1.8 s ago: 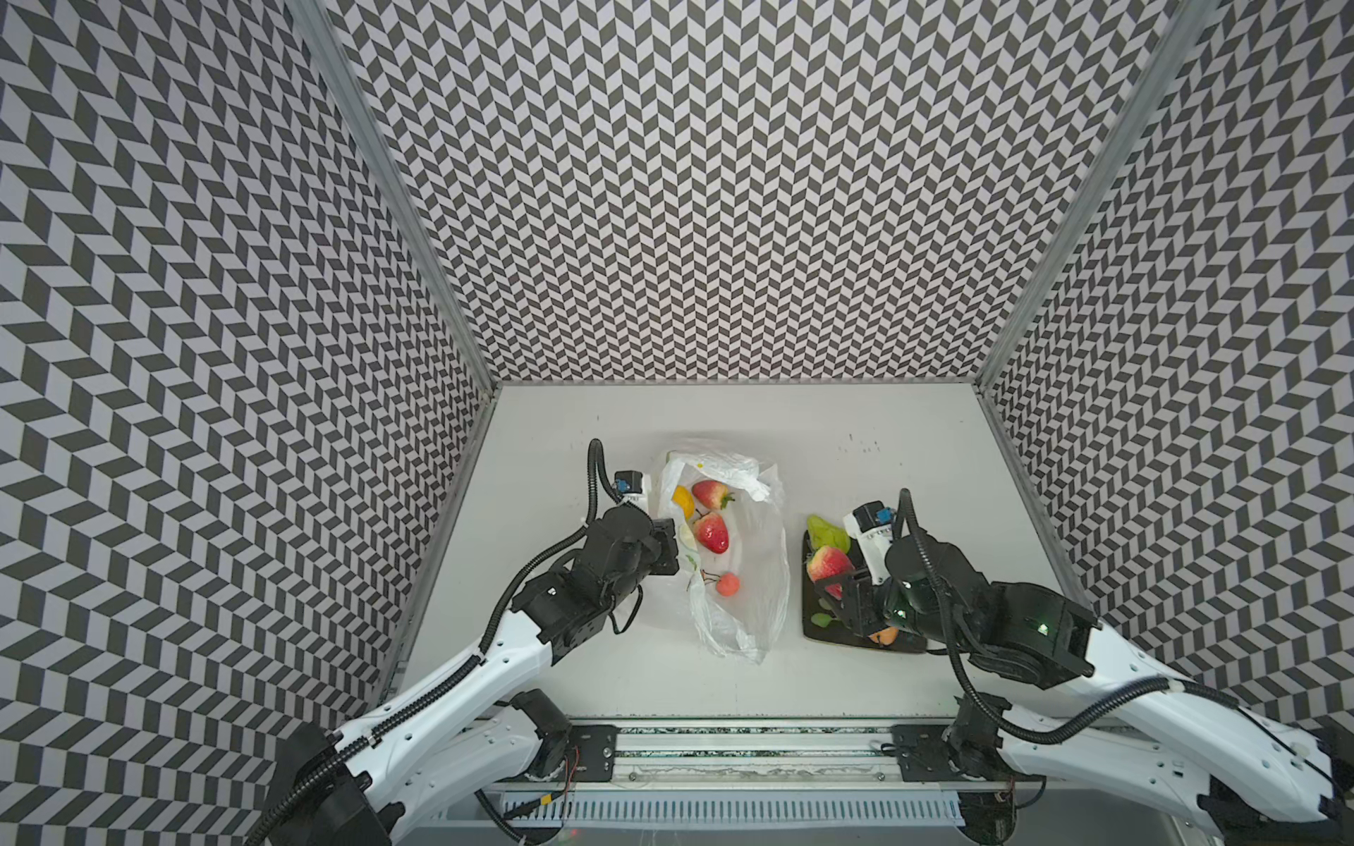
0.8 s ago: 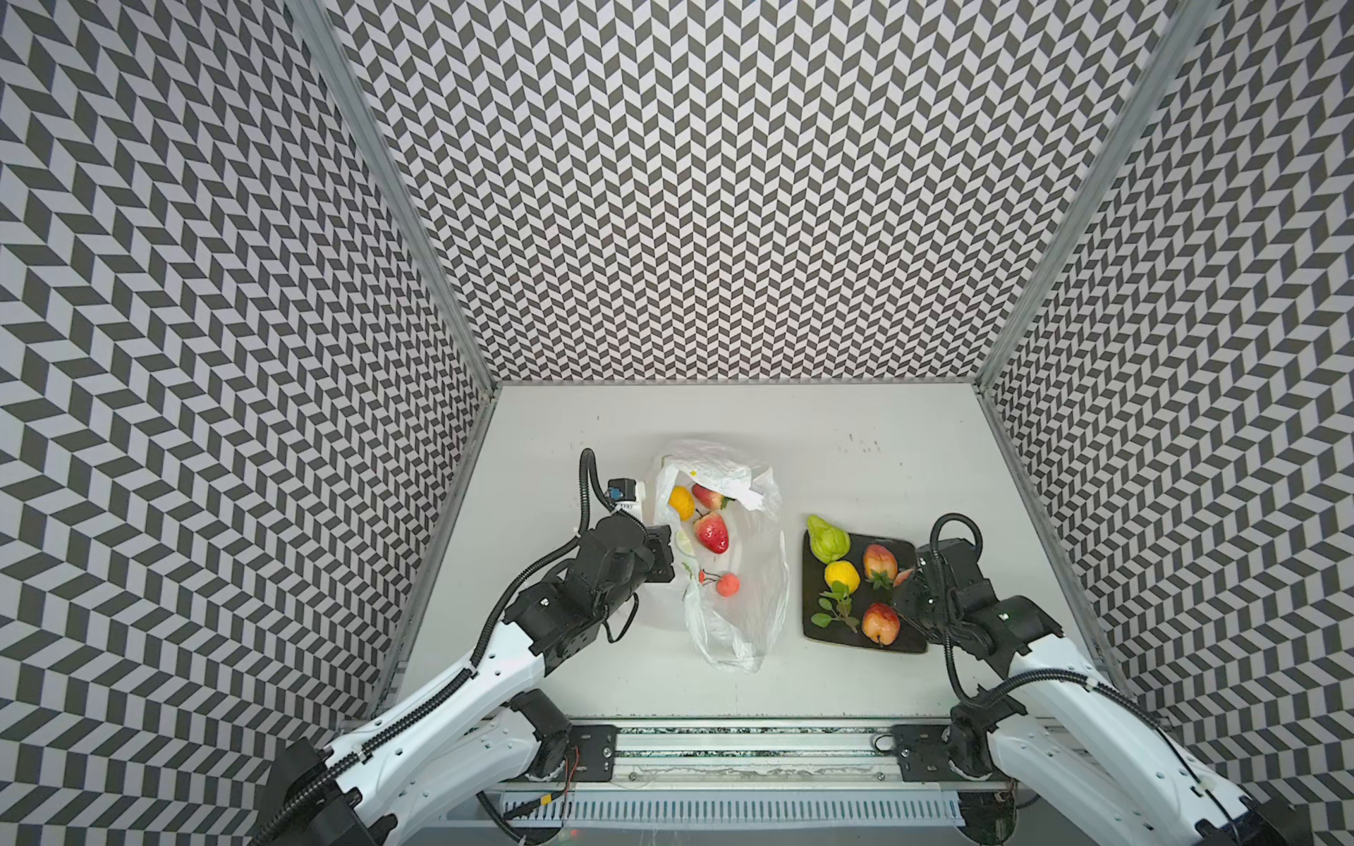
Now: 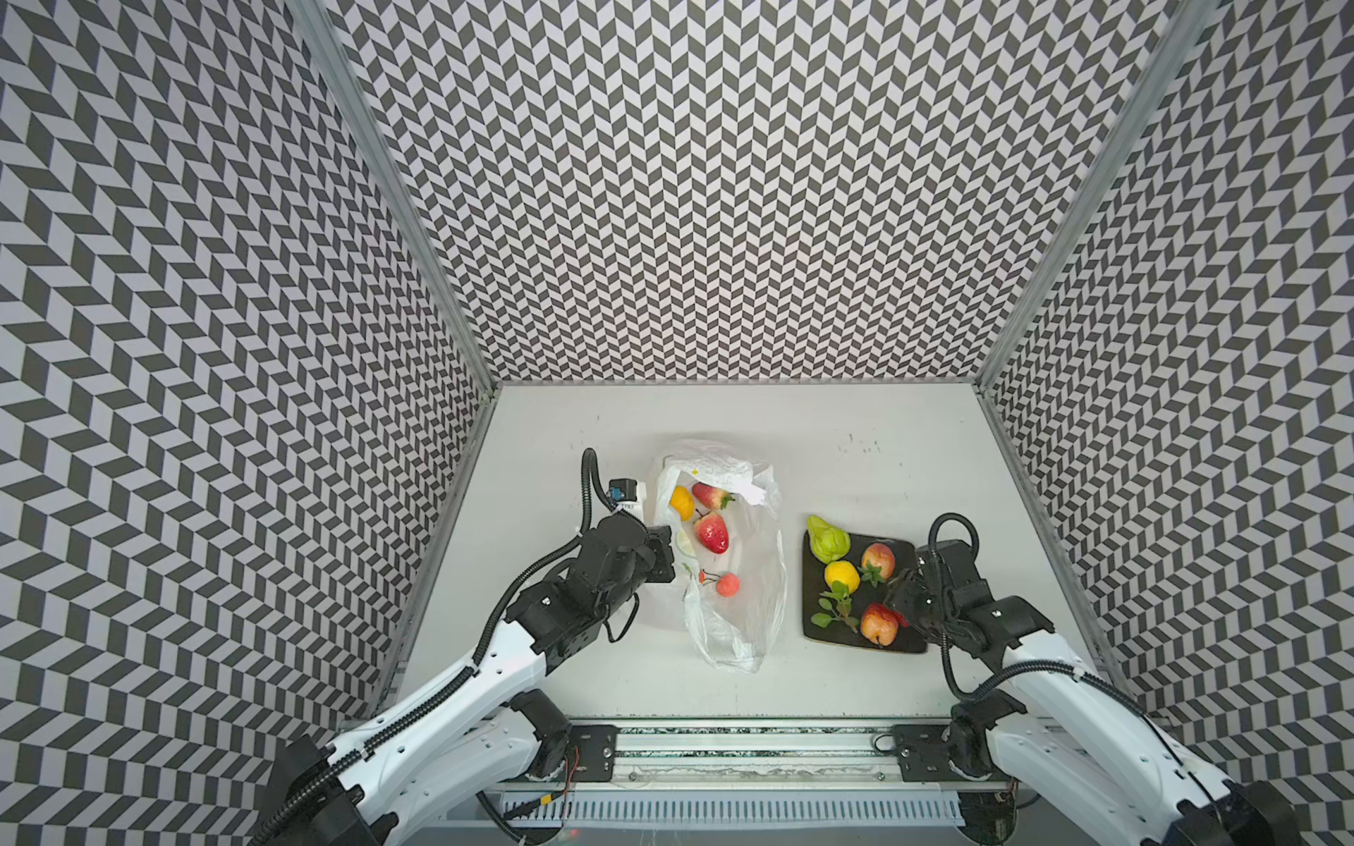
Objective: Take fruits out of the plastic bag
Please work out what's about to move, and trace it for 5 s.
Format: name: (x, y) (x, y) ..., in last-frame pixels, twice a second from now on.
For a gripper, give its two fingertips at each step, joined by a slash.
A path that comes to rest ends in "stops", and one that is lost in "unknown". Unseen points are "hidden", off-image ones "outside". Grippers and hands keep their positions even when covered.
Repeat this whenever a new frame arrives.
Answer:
red strawberry: (711, 533) (711, 533) (711, 533) (711, 533) hidden hidden hidden hidden (713, 553) (713, 566) (733, 573)
robot's right gripper: (890, 590)/(919, 612) (889, 536)/(917, 548) (757, 607)/(780, 586) (720, 569)/(745, 548) (697, 532)/(728, 513) (687, 535)/(719, 517) (688, 530)/(715, 516) (696, 534)/(718, 520) (700, 562)/(719, 543) (695, 577)/(712, 552) (705, 586)/(721, 555)

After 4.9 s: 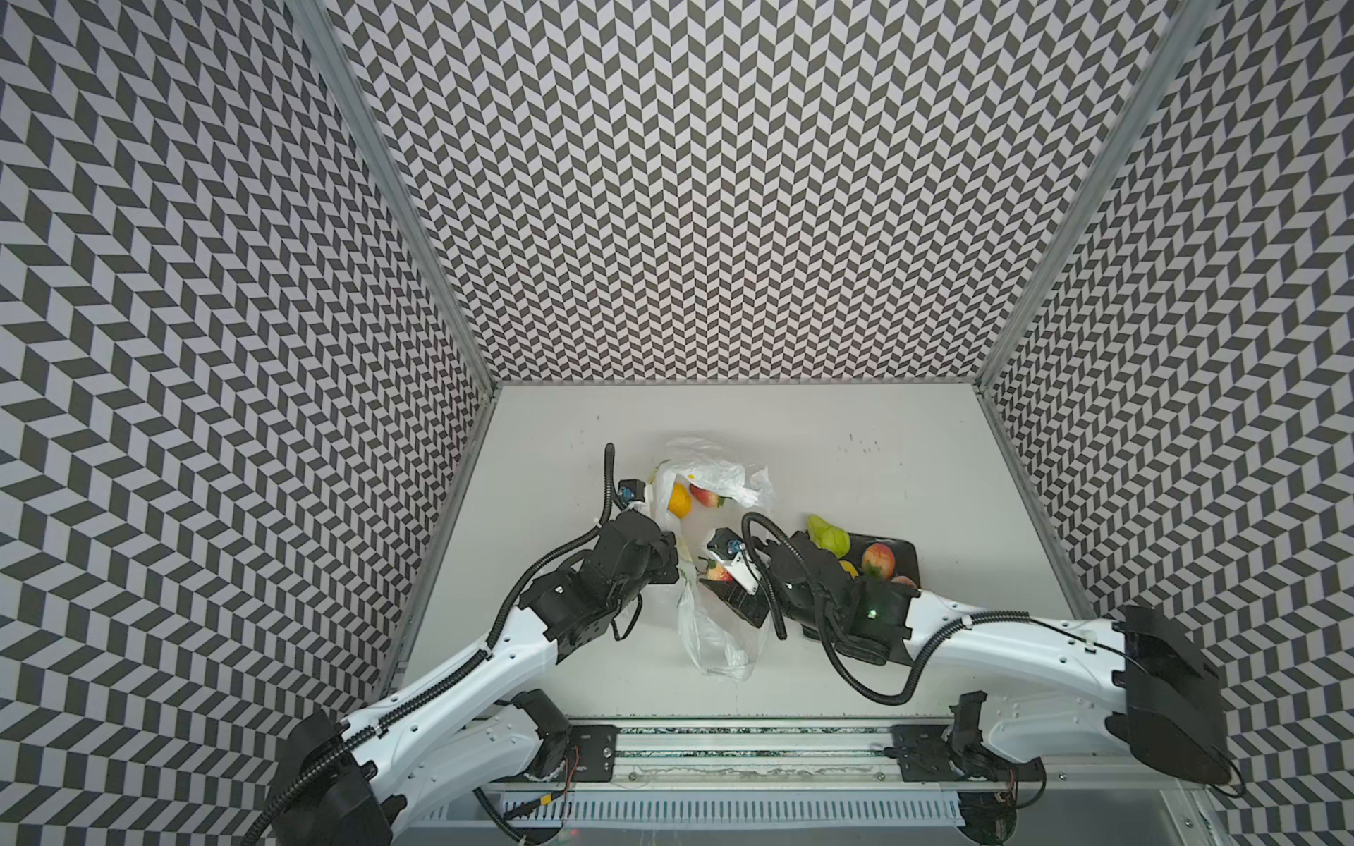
red strawberry: (721, 573) (777, 571) (833, 569) (856, 578) (872, 590) stops
robot's right gripper: (703, 580)/(719, 550) (744, 599)/(763, 568) (815, 559)/(843, 555) (853, 565)/(881, 572) (859, 561)/(885, 571) (855, 558)/(891, 571) (860, 535)/(899, 547) (873, 560)/(898, 569) (868, 560)/(891, 569) (867, 552)/(891, 561) (782, 565)/(802, 548)

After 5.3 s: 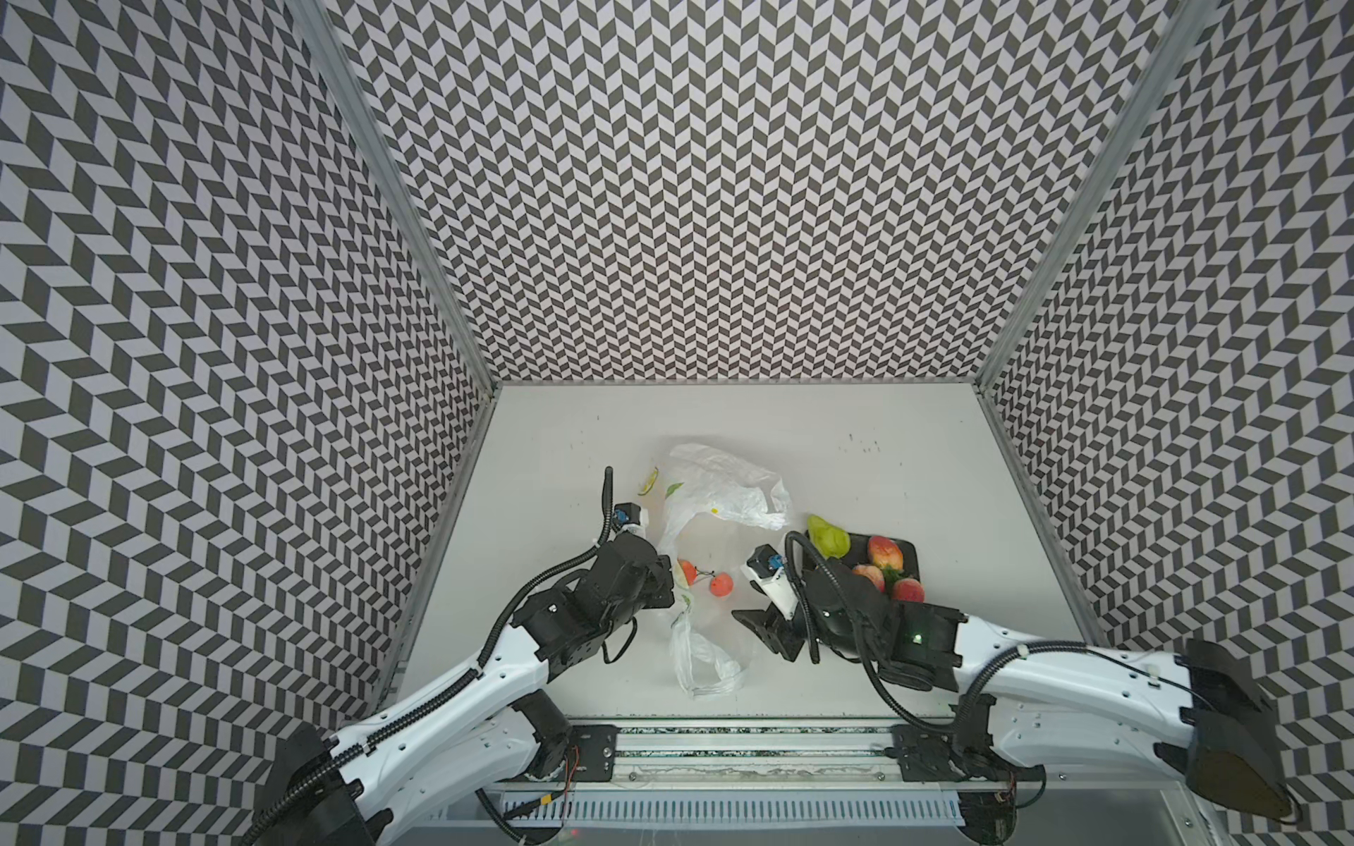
small pink peach: (721, 586) hidden hidden hidden hidden hidden (729, 583) (752, 590) (821, 571) hidden hidden
robot's right gripper: (735, 612)/(751, 586) (699, 591)/(722, 568) (705, 578)/(731, 558) (704, 584)/(732, 563) (706, 588)/(727, 572) (709, 570)/(725, 558) (715, 596)/(727, 579) (737, 600)/(748, 582) (824, 552)/(842, 551) (893, 529)/(911, 537) (902, 541)/(918, 550)

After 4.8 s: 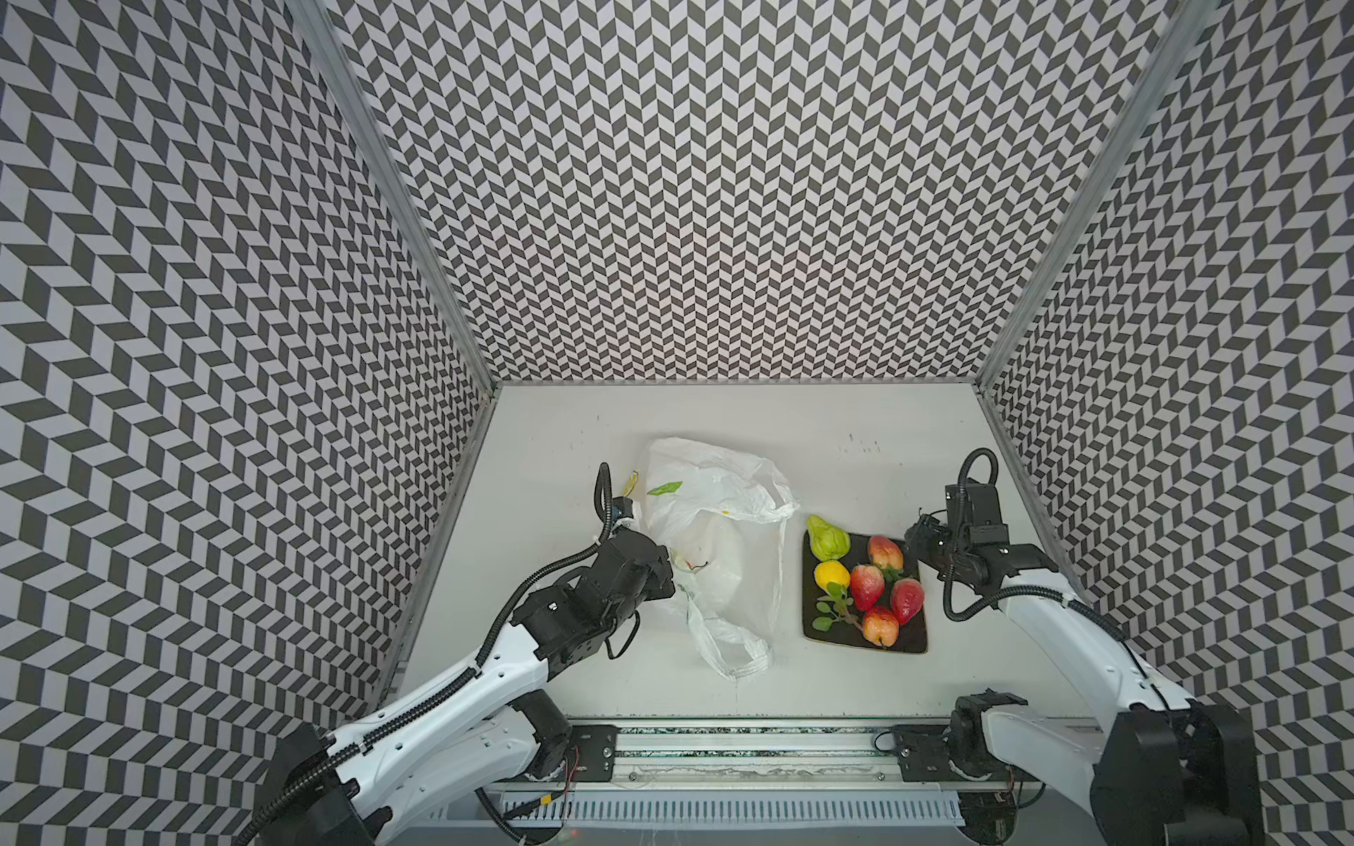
robot's left gripper: (662, 553)/(663, 553) (660, 553)/(661, 553) (659, 554)/(660, 554) (658, 553)/(659, 553) (657, 552)/(658, 552) (657, 553)/(659, 553) (658, 555)/(659, 555) (653, 564)/(655, 563) (638, 582)/(639, 582) stops
robot's right gripper: (909, 535)/(925, 544) (891, 550)/(908, 558) (880, 586)/(899, 596) (883, 581)/(913, 597) (893, 579)/(907, 586) (886, 594)/(899, 601) (859, 547)/(878, 552) (717, 596)/(734, 579) (683, 614)/(696, 591) (664, 580)/(679, 552) (666, 584)/(673, 547)

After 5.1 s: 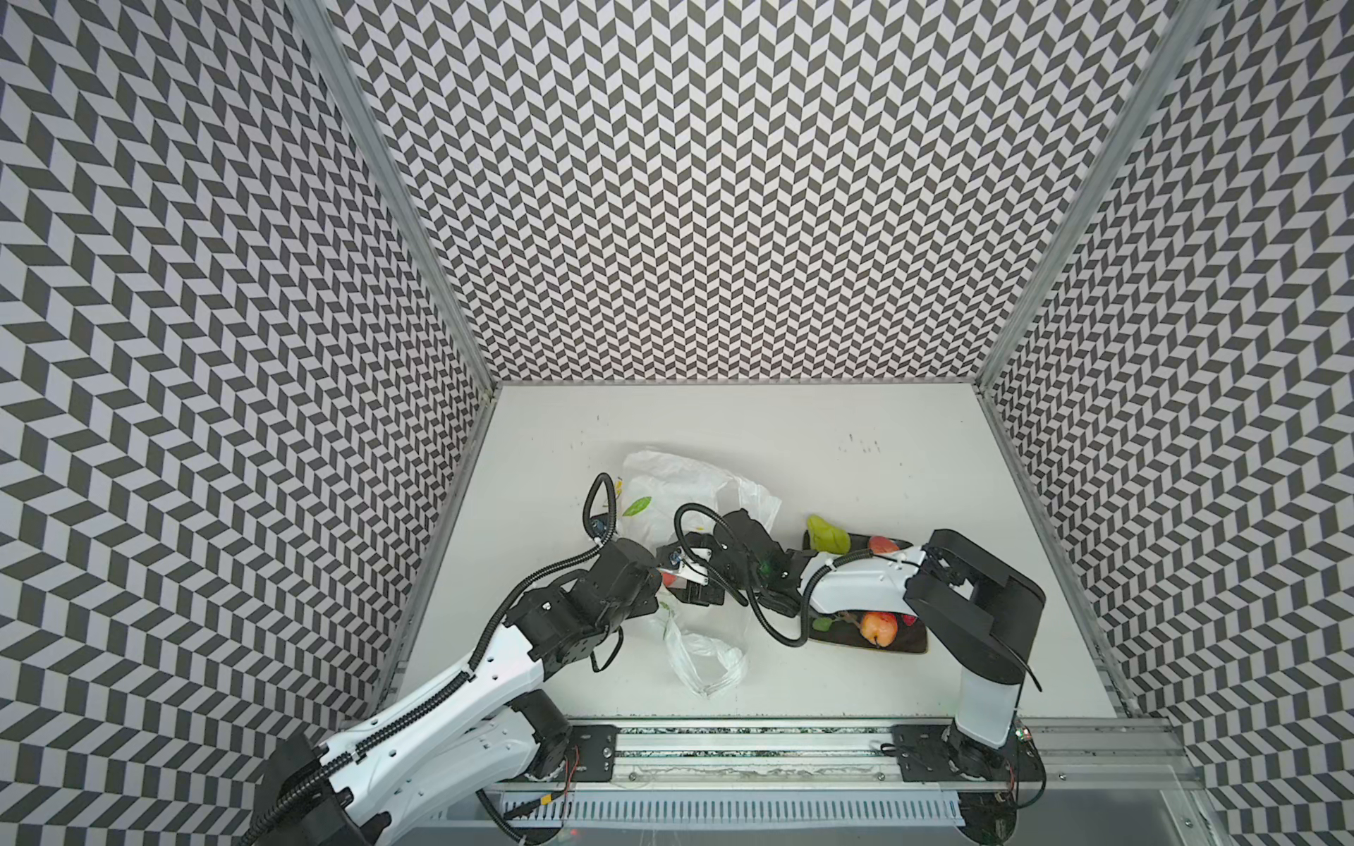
small orange-red peach: (669, 577) (664, 574) (661, 570) (672, 566) (699, 575) (732, 591) (781, 607) (806, 622) hidden hidden hidden
robot's right gripper: (664, 587)/(668, 550) (654, 594)/(657, 559) (654, 582)/(657, 563) (662, 569)/(666, 552) (680, 577)/(684, 558) (714, 607)/(718, 587) (776, 620)/(789, 610) (801, 626)/(817, 622) (810, 620)/(826, 617) stops

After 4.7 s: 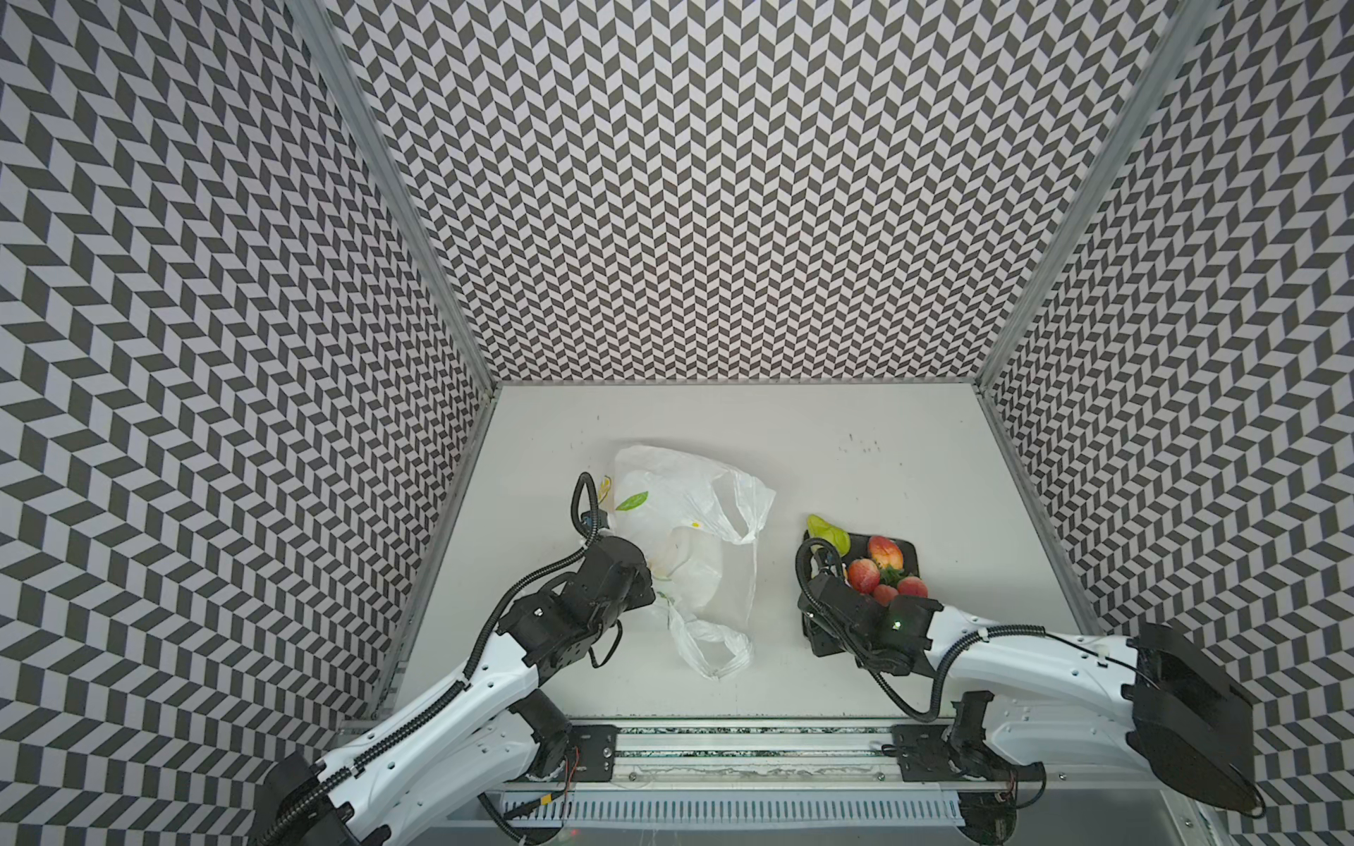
white plastic bag: (688, 546) (688, 546) (688, 546) (688, 546) (682, 547) (672, 548) (664, 549) (658, 550) (660, 545) (666, 543) (672, 550)
robot's left gripper: (637, 567)/(639, 567) (637, 567)/(639, 567) (638, 568)/(639, 567) (636, 570)/(637, 570) (631, 574)/(632, 573) (592, 560)/(637, 541) (539, 493)/(585, 465) (593, 455)/(629, 433) (624, 448)/(628, 445) (651, 423)/(652, 423) (649, 465)/(650, 465)
robot's right gripper: (807, 621)/(833, 616) (801, 609)/(825, 603) (763, 589)/(779, 574) (700, 579)/(714, 564) (678, 564)/(692, 550) (665, 551)/(681, 539) (665, 561)/(681, 550) (665, 563)/(681, 552) (662, 559)/(678, 548) (678, 555)/(693, 546) (679, 559)/(704, 544)

